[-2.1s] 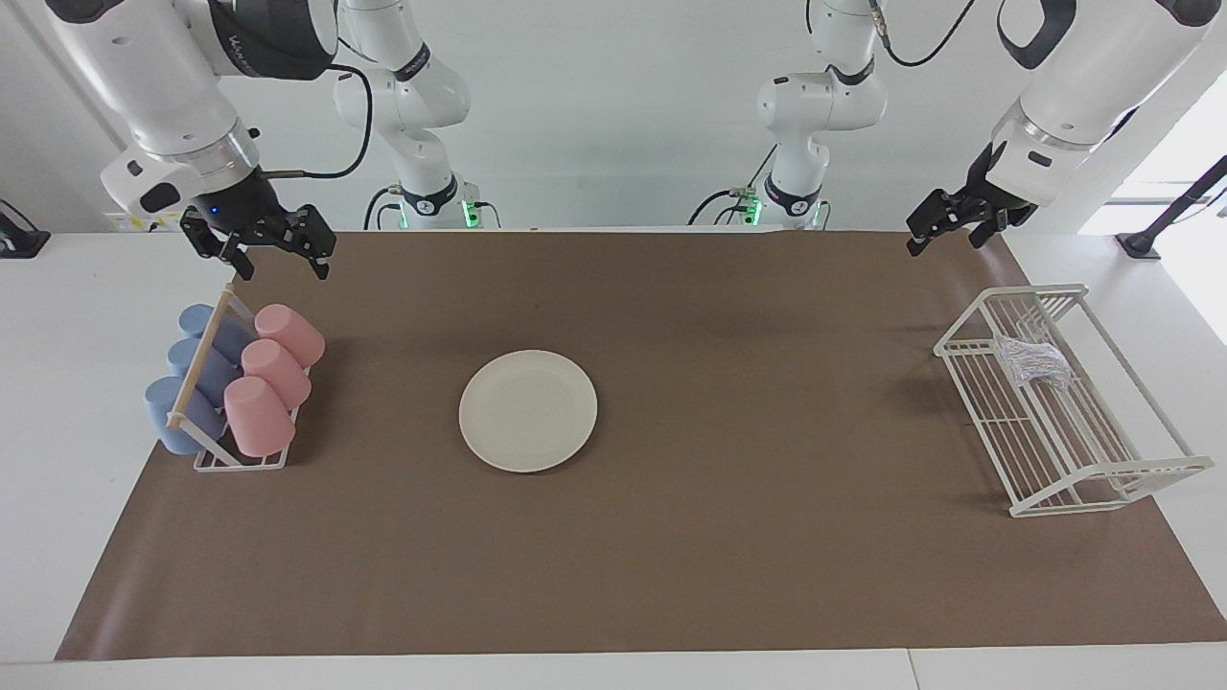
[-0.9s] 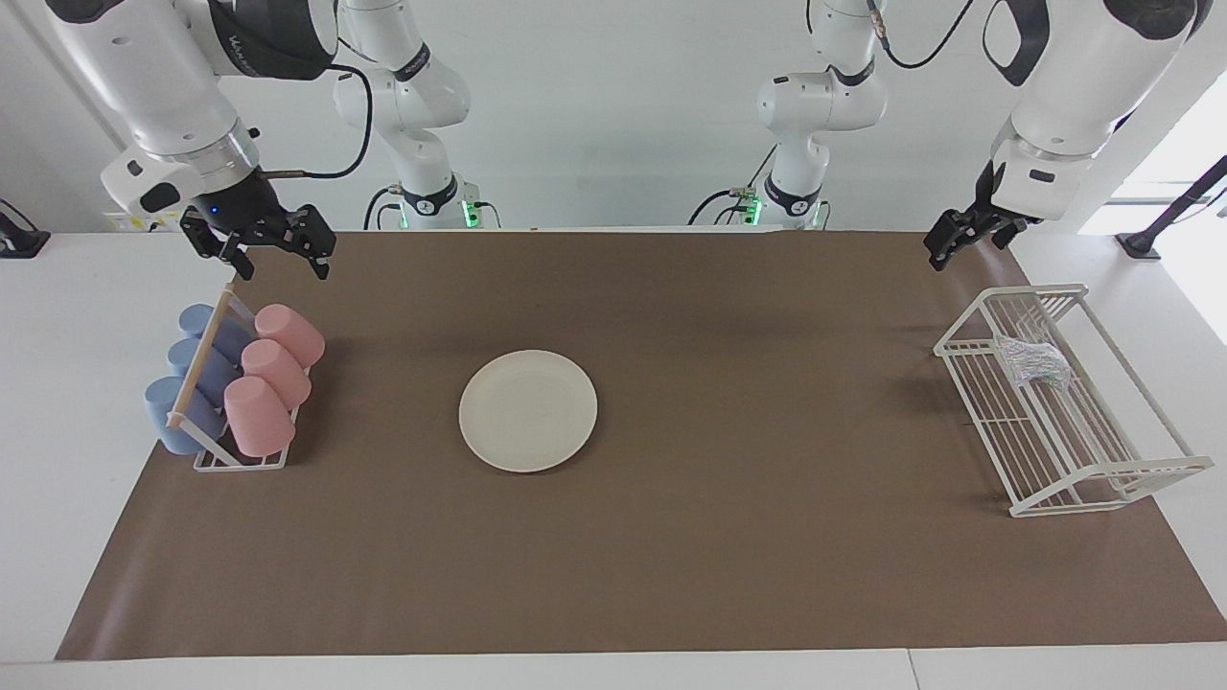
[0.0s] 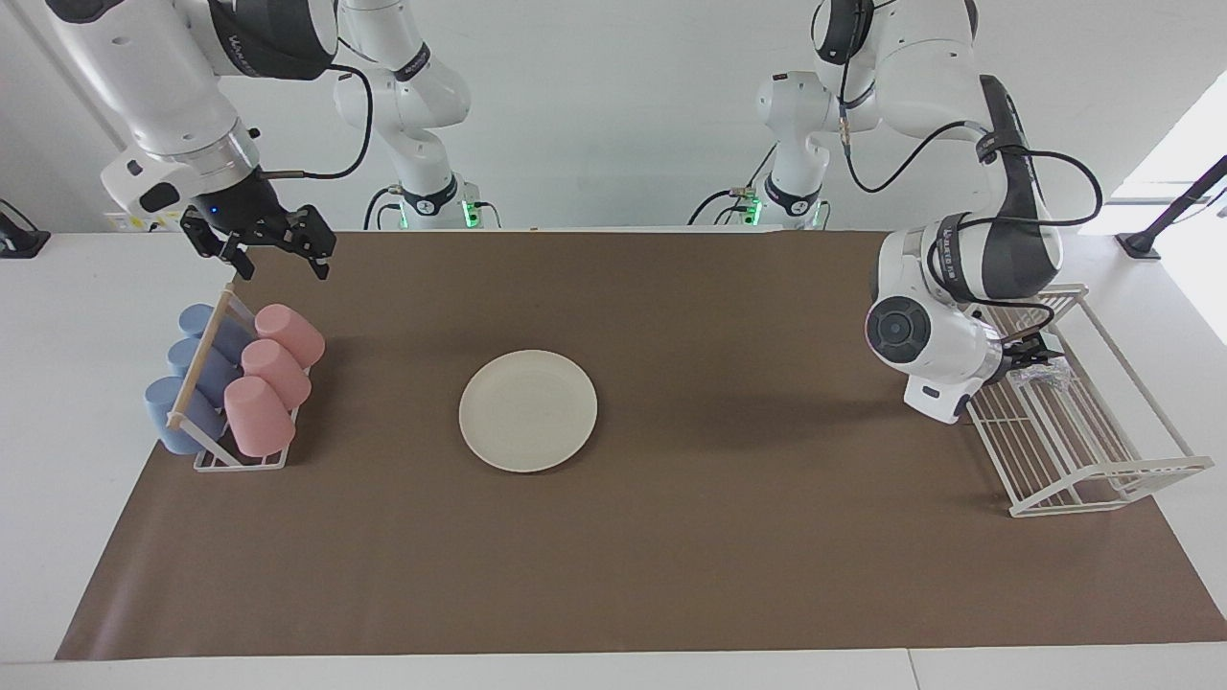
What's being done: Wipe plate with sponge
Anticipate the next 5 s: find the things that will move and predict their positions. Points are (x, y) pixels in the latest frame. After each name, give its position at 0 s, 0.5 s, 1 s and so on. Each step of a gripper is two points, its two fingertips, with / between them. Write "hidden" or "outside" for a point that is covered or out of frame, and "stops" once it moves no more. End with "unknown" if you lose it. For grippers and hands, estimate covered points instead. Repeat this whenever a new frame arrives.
silver mesh sponge: (1033, 358) (1034, 359) (1037, 360) (1025, 355) (958, 308) (873, 261) (790, 252) (717, 231) (688, 200) (688, 175) (688, 171)
robot's left gripper: (982, 378)/(1046, 357) (990, 385)/(1053, 368) (1022, 371)/(1033, 367) (1022, 367)/(1025, 366) (948, 307)/(951, 306) (904, 256)/(906, 255) (823, 259)/(823, 260) (739, 230)/(739, 231) (709, 203)/(709, 205) (711, 186)/(711, 188) (711, 182)/(711, 184)
robot's right gripper: (251, 275)/(321, 275) (251, 275)/(321, 275) (252, 275)/(322, 275) (252, 274)/(322, 276) (253, 273)/(323, 276) (277, 257)/(340, 271) (360, 232)/(413, 260) (516, 180)/(542, 220) (616, 167)/(622, 206) (667, 163)/(670, 201) (687, 162)/(689, 198)

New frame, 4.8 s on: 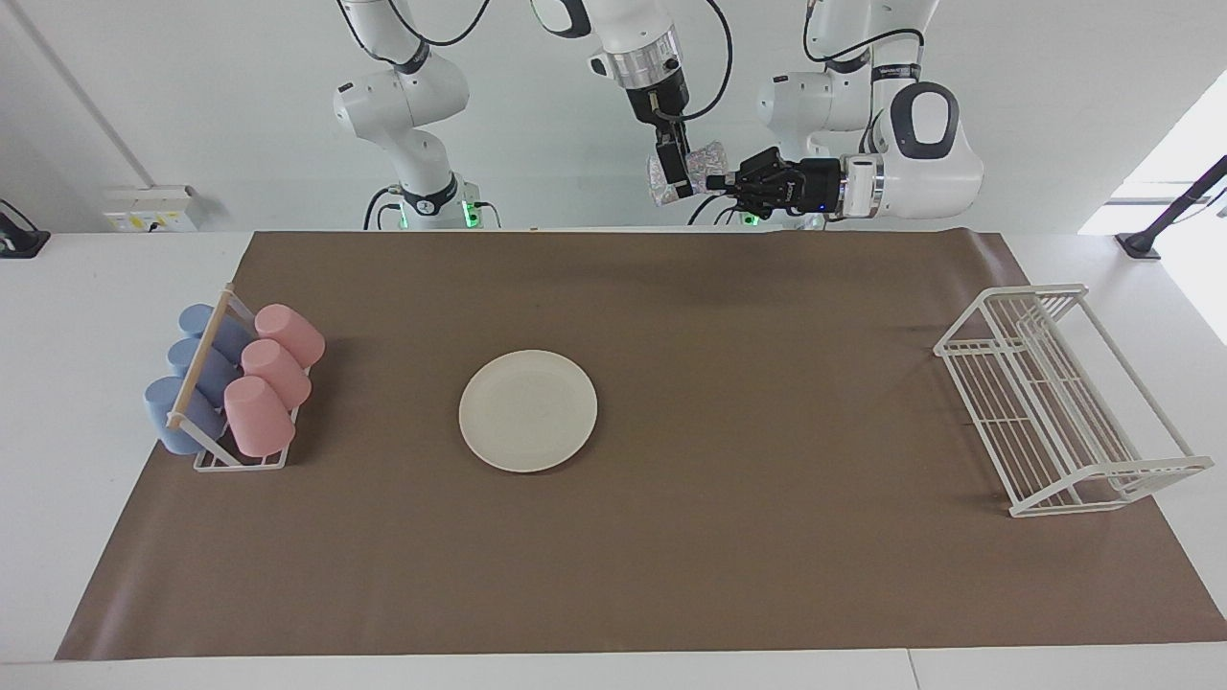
silver mesh sponge: (688, 172) (688, 169) (688, 171) (659, 212) (586, 328) (557, 379) (519, 399) (543, 396) (564, 393) (537, 405) (529, 406)
robot's left gripper: (711, 184)/(711, 186) (712, 181)/(712, 183) (711, 180)/(711, 183) (719, 167)/(720, 203) (735, 205)/(754, 236) (773, 250)/(808, 268) (792, 271)/(836, 282) stops
robot's right gripper: (686, 160)/(688, 196) (686, 177)/(689, 199) (687, 188)/(688, 192) (659, 216)/(660, 219) (579, 347)/(581, 351) (552, 396)/(554, 399) (526, 412)/(528, 415) (514, 418)/(516, 421) (571, 404)/(572, 407) (527, 423)/(529, 426) (523, 424)/(525, 427)

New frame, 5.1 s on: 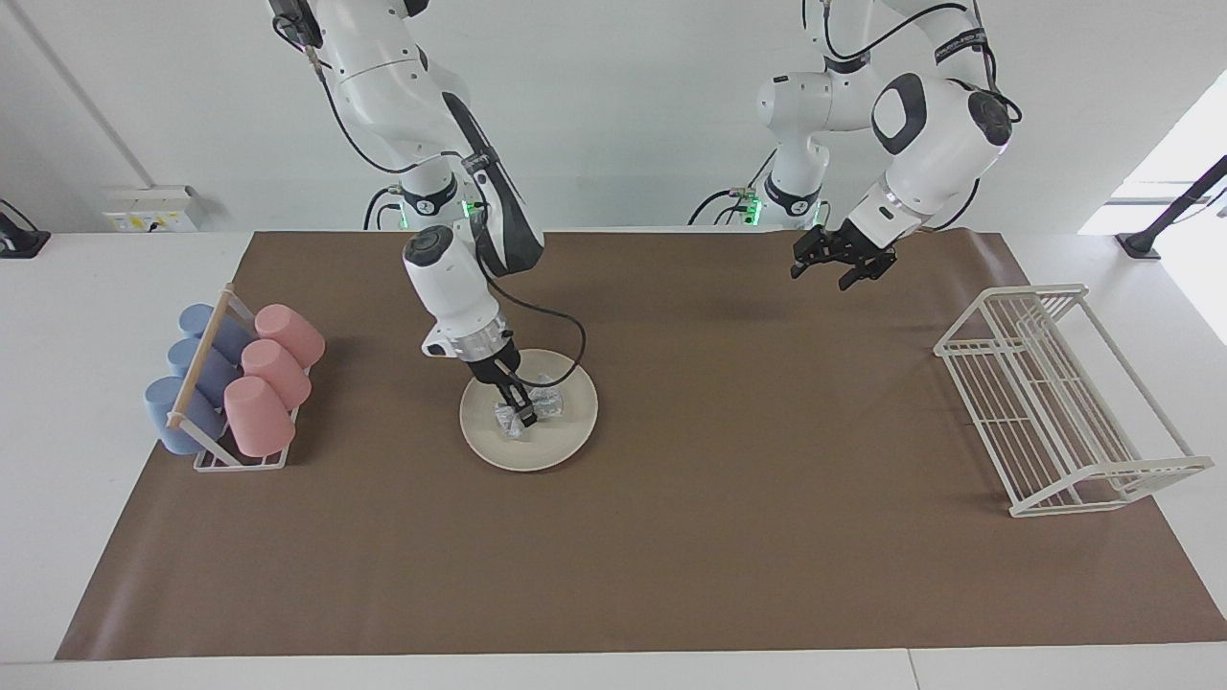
silver mesh sponge: (527, 406) (576, 386) (589, 371) (609, 284) (639, 222) (658, 200) (658, 201) (658, 202) (656, 203) (657, 205) (663, 215)
robot's left gripper: (796, 275)/(840, 286) (796, 275)/(840, 286) (799, 278)/(843, 287) (770, 269)/(802, 280) (750, 217)/(758, 238) (733, 190)/(733, 213) (705, 196)/(709, 213) (688, 203)/(690, 208) (686, 206)/(686, 206) (687, 205)/(687, 205) (693, 215)/(693, 215)
robot's right gripper: (529, 421)/(531, 425) (574, 401)/(576, 404) (586, 386)/(587, 390) (609, 301)/(611, 305) (633, 227)/(634, 231) (654, 215)/(655, 219) (652, 218)/(653, 222) (651, 218)/(653, 223) (650, 219)/(652, 223) (626, 202)/(644, 230) (529, 209)/(576, 238)

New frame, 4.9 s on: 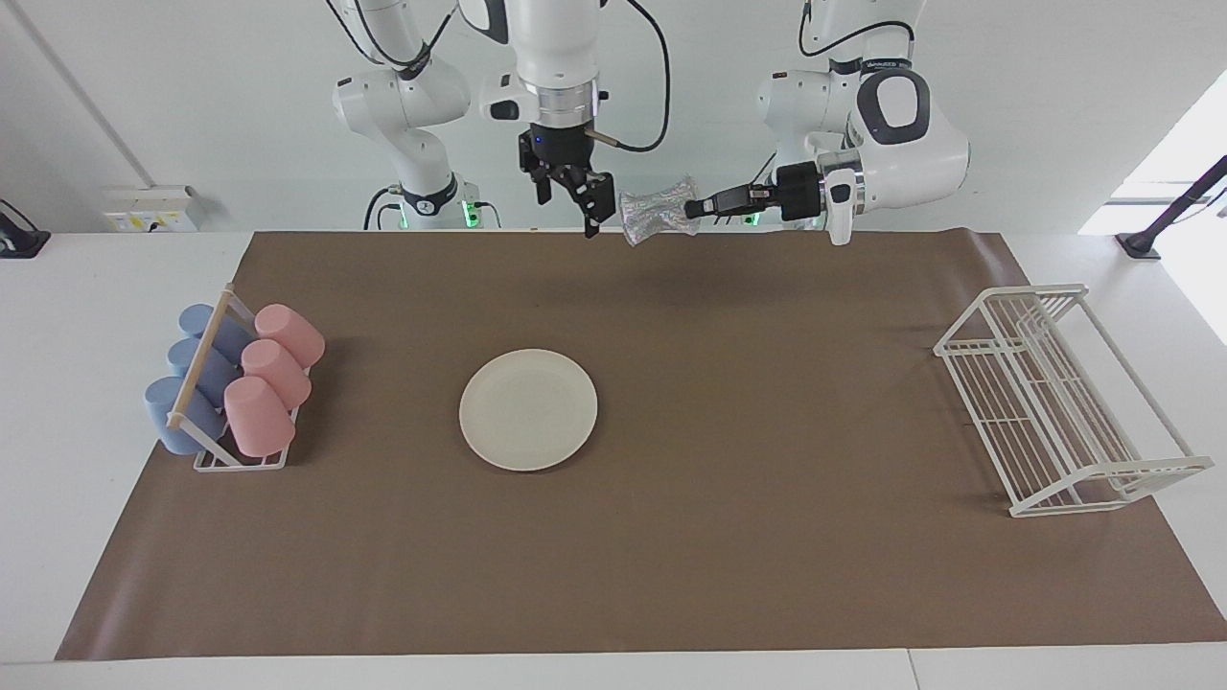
silver mesh sponge: (660, 211) (686, 240) (711, 267) (771, 279) (862, 269) (963, 278) (1027, 309) (1044, 339) (1038, 351) stops
robot's left gripper: (691, 211)/(691, 211) (714, 234)/(715, 234) (732, 260)/(733, 260) (782, 270)/(784, 269) (864, 251)/(866, 250) (949, 263)/(951, 262) (1012, 308)/(1014, 306) (1029, 340)/(1031, 339) (1018, 347)/(1021, 345) (995, 361)/(1035, 333) (984, 364)/(1032, 331)
robot's right gripper: (548, 204)/(592, 235) (380, 239)/(441, 257) (302, 255)/(372, 259) (273, 258)/(344, 257) (241, 256)/(311, 254) (237, 260)/(307, 260) (240, 259)/(308, 262) (241, 259)/(309, 262) (245, 257)/(313, 260) (255, 258)/(323, 260) (255, 258)/(323, 260)

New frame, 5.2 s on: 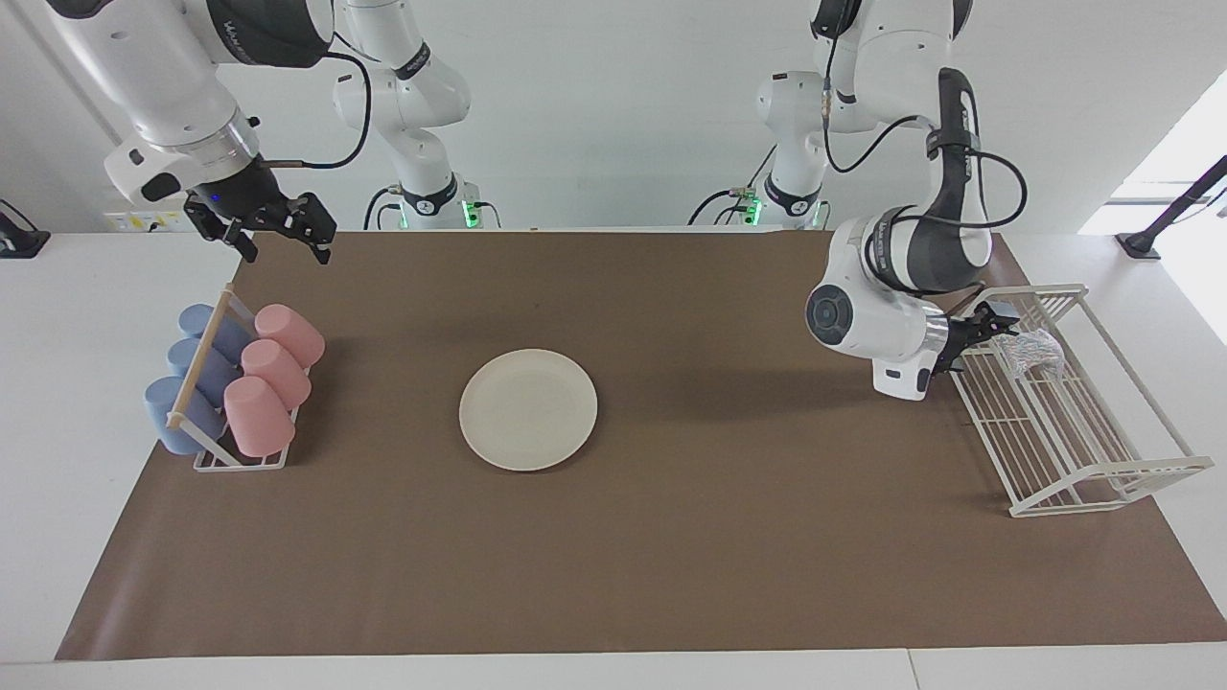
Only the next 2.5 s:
robot's left gripper: (964, 364)/(1014, 329) (944, 318)/(1001, 280) (939, 261)/(992, 238) (921, 240)/(973, 224) (914, 256)/(970, 244) (915, 256)/(973, 247)

